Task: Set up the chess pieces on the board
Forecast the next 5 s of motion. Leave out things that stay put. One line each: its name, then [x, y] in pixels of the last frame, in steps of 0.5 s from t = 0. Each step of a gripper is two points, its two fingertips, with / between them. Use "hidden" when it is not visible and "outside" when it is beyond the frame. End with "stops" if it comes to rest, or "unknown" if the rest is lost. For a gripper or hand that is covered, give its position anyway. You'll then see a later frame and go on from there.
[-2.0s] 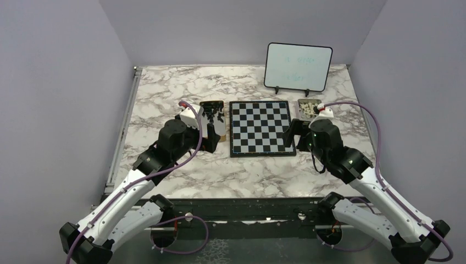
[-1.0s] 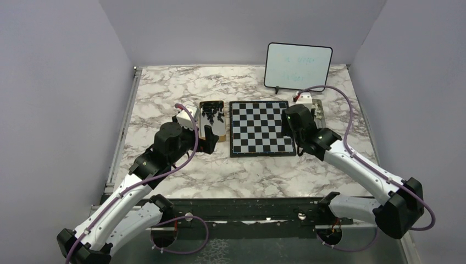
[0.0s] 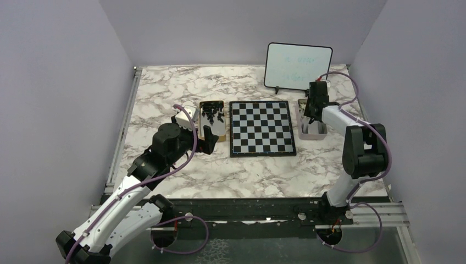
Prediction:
robot's left gripper: [197, 128]/[217, 136] [197, 129]/[218, 136] [197, 129]/[218, 137] [197, 129]/[218, 137] [198, 129]/[218, 137] [198, 129]/[218, 137] [194, 128]/[215, 135] [168, 126]/[192, 126] [150, 128]/[175, 124] stops
robot's right gripper: [309, 113]/[313, 113] [309, 108]/[313, 109] [308, 111]/[312, 112] [309, 112]/[311, 112] [313, 112]/[315, 113] [310, 107]/[312, 107] [271, 128]/[273, 127] [244, 143]/[245, 142] [235, 144]/[237, 144] stops

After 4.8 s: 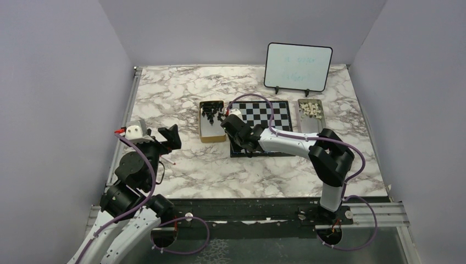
robot's left gripper: [150, 128]/[175, 124] [151, 128]/[176, 124] [175, 127]/[199, 129] [196, 130]/[217, 138] [191, 130]/[213, 137] stops
robot's right gripper: [233, 145]/[237, 143] [231, 144]/[238, 141] [249, 118]/[257, 116] [301, 109]/[307, 110] [307, 116]/[311, 117] [305, 111]/[310, 112] [304, 112]/[308, 113] [304, 111]/[307, 112] [304, 113]/[307, 114] [305, 114]/[306, 115] [306, 107]/[308, 107]

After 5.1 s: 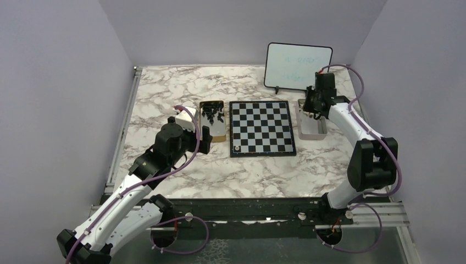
white chess pawn: [311, 115] hidden [288, 138] stops
robot's right gripper: [304, 108]/[305, 108] [290, 121]/[291, 121] [287, 135]/[289, 135] [287, 139]/[288, 139] [288, 139]/[289, 139] [286, 140]/[290, 140] [285, 129]/[291, 129] [300, 110]/[305, 110] [308, 107]/[312, 109] stops

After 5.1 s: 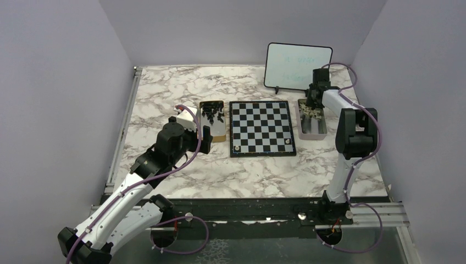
tall white chess piece: [312, 110] [312, 110] [312, 110] [312, 110] [311, 111] [312, 111] [313, 110] [314, 111] hidden [262, 120] [258, 123]
robot's left gripper: [190, 130]/[212, 136] [189, 129]/[211, 135] [189, 129]/[211, 135] [189, 129]/[211, 135] [190, 130]/[212, 136] [190, 130]/[212, 136] [190, 130]/[212, 137] [196, 134]/[216, 140] [218, 129]/[232, 132] [243, 113]/[251, 116] [251, 115]/[255, 118]
robot's right gripper: [310, 106]/[315, 107] [310, 104]/[315, 105] [311, 107]/[313, 108] [313, 102]/[318, 103] [311, 112]/[316, 113] [309, 114]/[313, 115] [311, 111]/[313, 112] [309, 104]/[311, 104] [275, 113]/[277, 112] [260, 122]/[261, 120] [258, 125]/[258, 123]

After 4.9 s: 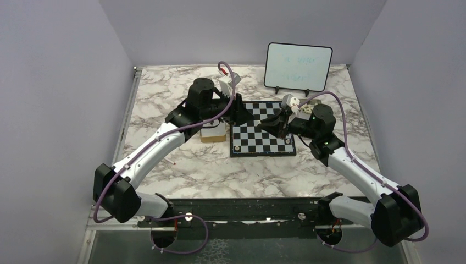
tall white chess piece: [258, 123] [258, 123] hidden hidden hidden hidden hidden [258, 133] [259, 137] hidden hidden
robot's left gripper: [250, 114]/[255, 117] [256, 119]/[261, 124] [257, 119]/[263, 122] [259, 119]/[264, 121] [260, 118]/[267, 119] [263, 117]/[267, 117] [265, 120]/[266, 120] [259, 126]/[260, 127] [257, 135]/[259, 135] [263, 135]/[264, 135] [263, 138]/[265, 139]
robot's right gripper: [258, 125]/[258, 123] [258, 126]/[258, 124] [258, 125]/[259, 123] [260, 123]/[260, 121] [260, 122]/[261, 121] [260, 123]/[261, 121] [261, 126]/[263, 123] [261, 132]/[271, 124] [268, 133]/[283, 128] [276, 130]/[293, 127] [278, 130]/[295, 127]

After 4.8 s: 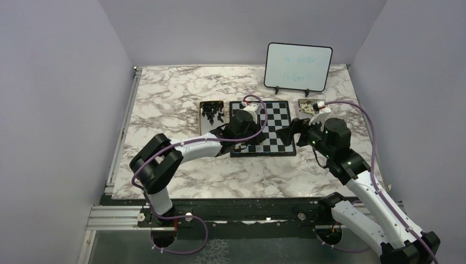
robot's left gripper: [264, 137]/[265, 137] [262, 140]/[263, 141] [261, 142]/[263, 143] [258, 143]/[264, 145] [257, 138]/[266, 141] [229, 118]/[242, 118] [205, 123]/[224, 126] [203, 131]/[221, 135] [199, 129]/[218, 133] stops
robot's right gripper: [277, 131]/[294, 127] [279, 130]/[296, 126] [278, 130]/[296, 127] [278, 131]/[296, 128] [275, 130]/[292, 129] [274, 117]/[293, 120] [289, 100]/[310, 103] [315, 100]/[322, 102] [312, 110]/[316, 111] [309, 109]/[315, 109] [305, 111]/[311, 111]

